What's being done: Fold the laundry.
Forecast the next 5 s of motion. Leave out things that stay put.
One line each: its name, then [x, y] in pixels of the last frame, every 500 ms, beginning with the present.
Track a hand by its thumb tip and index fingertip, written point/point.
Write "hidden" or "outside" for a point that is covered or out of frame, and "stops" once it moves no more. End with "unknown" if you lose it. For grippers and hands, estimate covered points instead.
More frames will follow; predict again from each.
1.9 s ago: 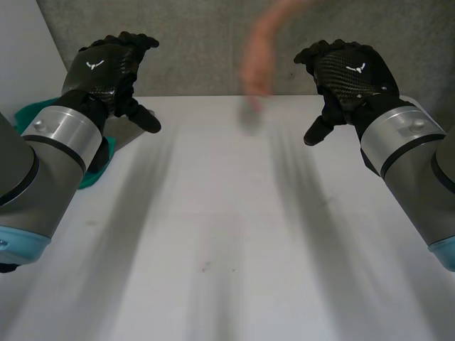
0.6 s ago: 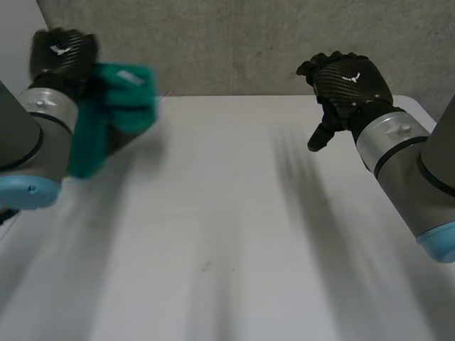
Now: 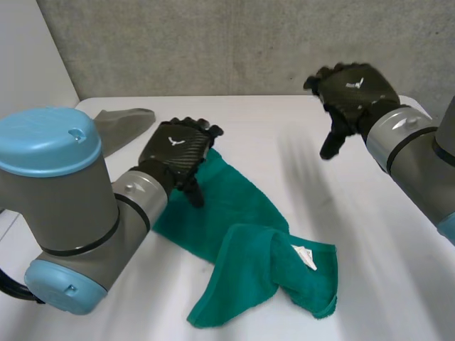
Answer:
green towel: [238, 234] [238, 234] [238, 214] [247, 200] [259, 195] [259, 195] [255, 184] [246, 178] [215, 174] [183, 142] [161, 117]
left robot hand: [199, 204]/[220, 131] [132, 210]/[156, 158] [117, 173]/[131, 143] [117, 149]/[125, 132] [134, 148]/[143, 127] [137, 147]/[146, 126] [119, 137]/[127, 116] [89, 130]/[97, 109] [83, 90]/[93, 71] outside outside
right robot hand: [326, 155]/[306, 86] [301, 274]/[264, 210] [302, 234]/[276, 192] [328, 202]/[312, 163] [350, 204]/[324, 151] [312, 231]/[272, 191] [330, 198]/[307, 174] [400, 143]/[384, 119] [416, 79]/[405, 57] [350, 86]/[341, 58] [269, 158]/[257, 119]

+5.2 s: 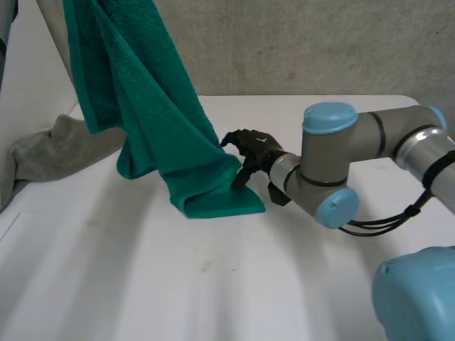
green towel: [153, 107] [186, 91] [229, 138] [264, 224] [269, 213] [273, 173] [272, 143] [250, 133] [241, 70] [240, 120] [239, 170]
left robot hand: outside outside [63, 77]/[78, 57] [134, 189]/[153, 150] [122, 177]/[137, 144] [78, 127]/[90, 97] [53, 87]/[63, 61] [95, 73]/[104, 53] [90, 31]/[96, 14] [94, 87]/[101, 69] [98, 143]/[106, 124]
right robot hand: [236, 187]/[223, 144] [313, 118]/[300, 93] [361, 118]/[348, 105] [364, 188]/[348, 173] [380, 176]/[363, 159] [421, 122]/[406, 102] [441, 78]/[429, 58] [390, 67]/[379, 51] [378, 29]/[370, 15] [368, 87]/[358, 72] [358, 145]/[347, 130]

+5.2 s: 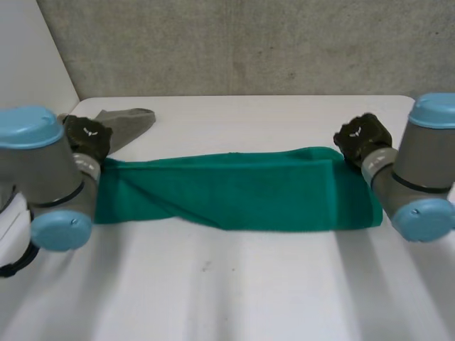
green towel: [238, 190] [235, 183] [235, 183] [235, 181] [316, 194] [274, 193] [271, 194] [270, 195] [270, 195] [264, 197] [261, 200]
left robot hand: [100, 165]/[108, 146] [133, 146]/[136, 105] [122, 156]/[127, 90] [124, 175]/[131, 110] [124, 180]/[132, 114] [130, 188]/[139, 122] [199, 176]/[219, 110] [220, 183]/[238, 128] [204, 180]/[216, 128] [186, 175]/[196, 115] [203, 161]/[212, 89]
right robot hand: [354, 168]/[343, 153] [344, 141]/[333, 109] [356, 211]/[337, 165] [371, 202]/[358, 178] outside [220, 190]/[205, 174] [297, 200]/[279, 149] [323, 223]/[306, 178] [336, 222]/[320, 188] [283, 225]/[265, 199] [276, 188]/[250, 126]

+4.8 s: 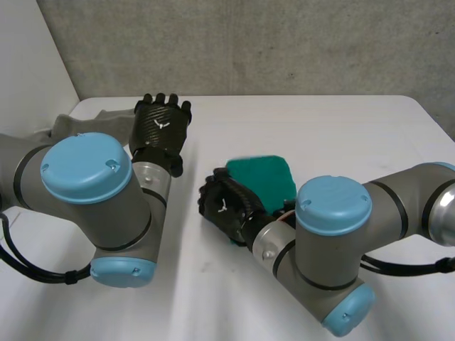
green towel: [259, 199] [261, 202] [261, 202] [272, 192] [290, 177] [308, 162] [351, 154] [411, 151] [435, 149] stops
left robot hand: [177, 172]/[186, 104] [221, 202]/[230, 139] [230, 195]/[250, 129] [226, 175]/[257, 102] [226, 181]/[260, 107] [225, 186]/[263, 112] [225, 190]/[263, 116] [226, 192]/[263, 118] [158, 163]/[182, 96] [88, 134]/[99, 75] [84, 134]/[92, 80]
right robot hand: [224, 231]/[203, 210] [282, 212]/[263, 158] [313, 211]/[305, 156] [334, 191]/[331, 138] [339, 176]/[336, 134] [345, 161]/[341, 130] outside outside outside [298, 178]/[266, 126] [309, 205]/[275, 150]

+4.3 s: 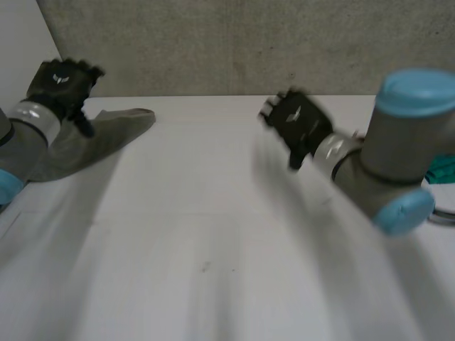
gray towel: [68, 148] [68, 148] [68, 148] [68, 148] [67, 143] [93, 154] [139, 178] [184, 202] [203, 212] [203, 212] [200, 192]
left robot hand: [90, 134]/[102, 72] [85, 134]/[95, 78] [81, 135]/[88, 83] [80, 153]/[88, 114] [77, 135]/[84, 105] [102, 135]/[112, 104] [149, 169]/[165, 134] [195, 202]/[218, 163] [215, 208]/[241, 173] [217, 217]/[247, 180] [203, 168]/[232, 131]
right robot hand: [294, 167]/[262, 116] [305, 194]/[272, 140] [316, 221]/[281, 165] [322, 230]/[287, 173] [326, 227]/[292, 170] [327, 231]/[294, 173] [325, 240]/[292, 182] [324, 248]/[291, 191] [335, 247]/[304, 190] [338, 247]/[308, 190] [330, 211]/[298, 154]

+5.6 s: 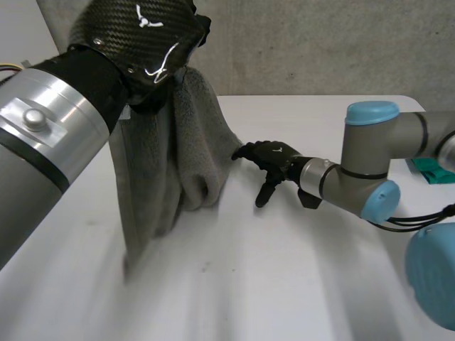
gray towel: [168, 153] [179, 155] [165, 156] [193, 114] [245, 181] [245, 182] [244, 182] [245, 182] [248, 182] [245, 180] [241, 178]
left robot hand: [151, 108]/[181, 75] [139, 107]/[169, 75] [124, 107]/[158, 67] [78, 54]/[94, 27] [132, 146]/[149, 121] [132, 158]/[149, 122] [132, 169]/[149, 124] [131, 181]/[147, 132] [127, 193]/[141, 167] [114, 184]/[124, 164] [99, 170]/[105, 150]
right robot hand: [259, 204]/[234, 156] [277, 168]/[255, 117] [235, 190]/[223, 141] [337, 70]/[323, 50] [361, 151]/[339, 134] [346, 182]/[322, 160] [331, 213]/[305, 187] [319, 239]/[292, 207] [319, 246]/[296, 198] [321, 247]/[303, 197] [322, 245]/[311, 197]

